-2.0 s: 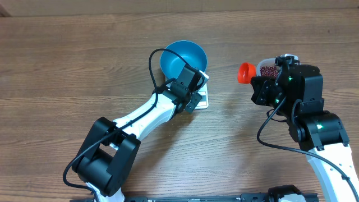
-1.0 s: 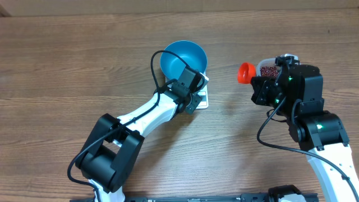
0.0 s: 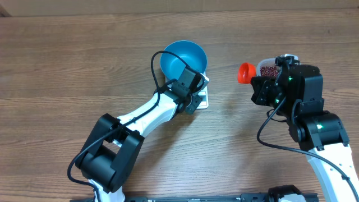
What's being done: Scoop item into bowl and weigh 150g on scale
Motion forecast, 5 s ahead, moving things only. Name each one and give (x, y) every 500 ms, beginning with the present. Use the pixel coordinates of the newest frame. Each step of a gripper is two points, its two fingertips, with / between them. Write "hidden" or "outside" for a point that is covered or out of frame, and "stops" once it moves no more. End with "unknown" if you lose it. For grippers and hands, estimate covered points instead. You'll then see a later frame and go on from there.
robot's left gripper: (191, 97)/(191, 97) (190, 98)/(190, 98) (190, 98)/(190, 98) (190, 99)/(190, 99) (190, 99)/(190, 99) (190, 98)/(190, 98) (191, 97)/(191, 97) (191, 97)/(191, 97) (191, 98)/(191, 98) (190, 93)/(190, 93) (168, 90)/(191, 108)

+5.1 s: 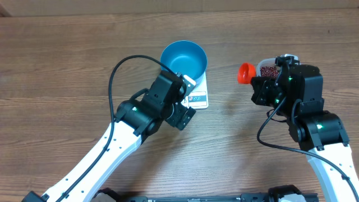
orange measuring scoop: (249, 75) (250, 76) (250, 76) (250, 76) (250, 76) (250, 77) (250, 77) (264, 73) (277, 71) (287, 70) (289, 71)
robot's left gripper: (166, 93)/(189, 111) (149, 83)/(176, 100) (150, 90)/(176, 105) stops
robot's right gripper: (254, 81)/(254, 81) (254, 82)/(254, 82) (255, 82)/(255, 82) (255, 82)/(255, 82) (255, 82)/(255, 82) (255, 82)/(255, 82) (255, 83)/(255, 83) (266, 79)/(266, 79) (286, 71)/(286, 71) (291, 75)/(291, 75) (291, 78)/(291, 78)

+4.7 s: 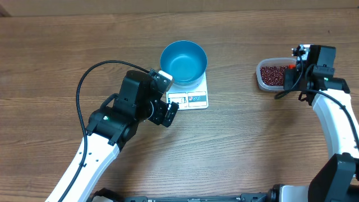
orange measuring scoop: (292, 69) (287, 72) (282, 74) (277, 75) (277, 76) (276, 77) (276, 77) (279, 78) (283, 78) stops
robot's right gripper: (294, 76)/(294, 76) (287, 80)/(287, 80) (281, 81)/(281, 81) (275, 82)/(275, 82) (277, 83)/(277, 83) (279, 86)/(279, 86) (279, 86)/(279, 86) (286, 86)/(286, 86) (286, 86)/(286, 86) (292, 86)/(292, 86) (291, 84)/(291, 84)

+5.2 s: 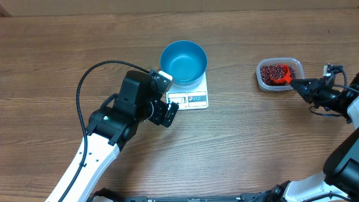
orange measuring scoop: (282, 75) (281, 66) (266, 64) (248, 63) (226, 64) (216, 64) (216, 63) (211, 62) (200, 59) (197, 56) (196, 52)
robot's right gripper: (291, 82)/(291, 82) (294, 76)/(294, 76) (271, 74)/(271, 74) (257, 74)/(257, 74) (239, 70)/(239, 70) (231, 70)/(231, 70) (231, 68)/(231, 68) (226, 68)/(226, 68) (212, 64)/(212, 64) (209, 64)/(209, 64) (210, 59)/(210, 59)

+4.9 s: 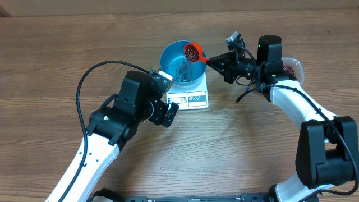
orange measuring scoop: (196, 53) (196, 49) (196, 47) (196, 45) (211, 54) (233, 59) (249, 61) (265, 62) (288, 62) hidden hidden
robot's right gripper: (209, 61)/(209, 61) (210, 58)/(210, 58) (210, 55)/(210, 55) (211, 54)/(211, 54) (225, 66)/(225, 66) (241, 69)/(241, 69) (245, 73)/(245, 73) (268, 70)/(268, 70) (285, 79)/(285, 79) (288, 80)/(288, 80) (289, 79)/(289, 79)

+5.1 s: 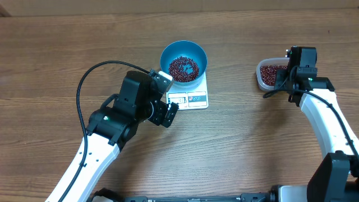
robot's right gripper: (289, 78)/(289, 78) (288, 79)/(289, 79) (280, 84)/(280, 84) (273, 84)/(273, 84) (277, 85)/(277, 85) (275, 86)/(275, 86) (280, 88)/(280, 88) (280, 89)/(280, 89) (279, 89)/(279, 89) (278, 89)/(278, 89) (285, 89)/(285, 89)

